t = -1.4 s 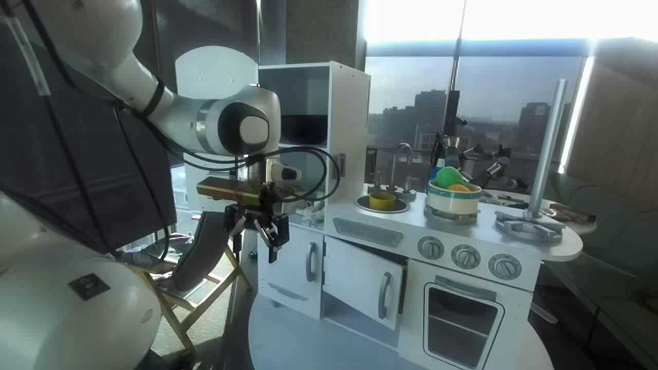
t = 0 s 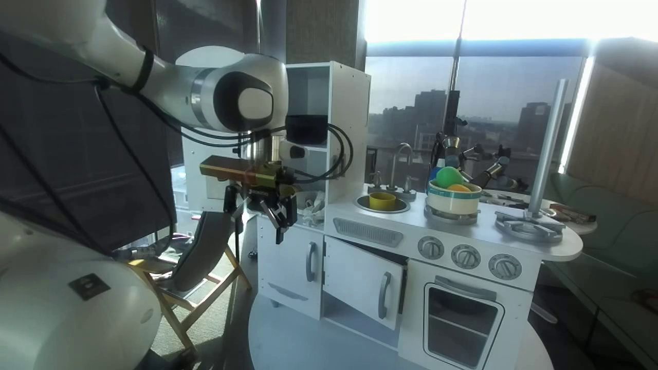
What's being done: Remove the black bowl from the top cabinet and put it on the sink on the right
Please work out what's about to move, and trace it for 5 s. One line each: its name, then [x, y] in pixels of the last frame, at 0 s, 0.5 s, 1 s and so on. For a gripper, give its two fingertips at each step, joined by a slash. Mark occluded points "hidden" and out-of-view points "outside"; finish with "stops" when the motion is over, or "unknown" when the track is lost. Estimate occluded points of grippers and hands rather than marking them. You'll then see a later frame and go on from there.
gripper: [280, 242]/[242, 234] [263, 209]/[220, 199] [263, 215]/[220, 205] [267, 203]/[226, 199] [287, 144]/[254, 145] [296, 108]/[268, 105] [296, 126]/[276, 117] [294, 114]/[279, 101] [309, 124]/[298, 111] [306, 132]/[299, 122] [300, 131]/[298, 128]

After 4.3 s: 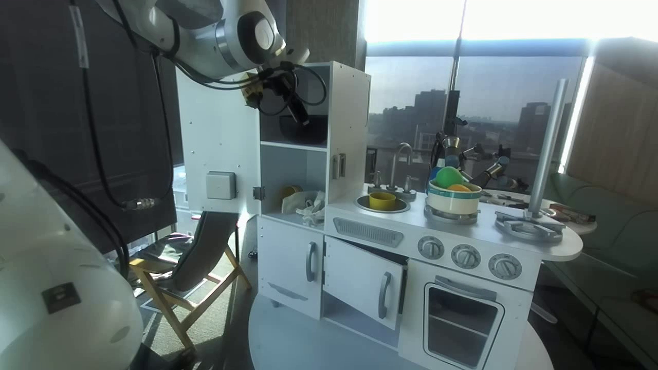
black bowl: [304, 128] [297, 128] [290, 128] [283, 128] [269, 136] [269, 148] [288, 162] [316, 175] [342, 179] [365, 180] [374, 181]
gripper: [309, 129]/[299, 116] [302, 130]/[298, 124] [300, 132]/[299, 130] [294, 131]/[293, 130] [283, 133]/[282, 133] [283, 142]/[281, 141] [307, 165]/[305, 165] [346, 175]/[343, 174] [367, 181]/[364, 180] [393, 187]/[390, 186] [400, 183]/[397, 182]

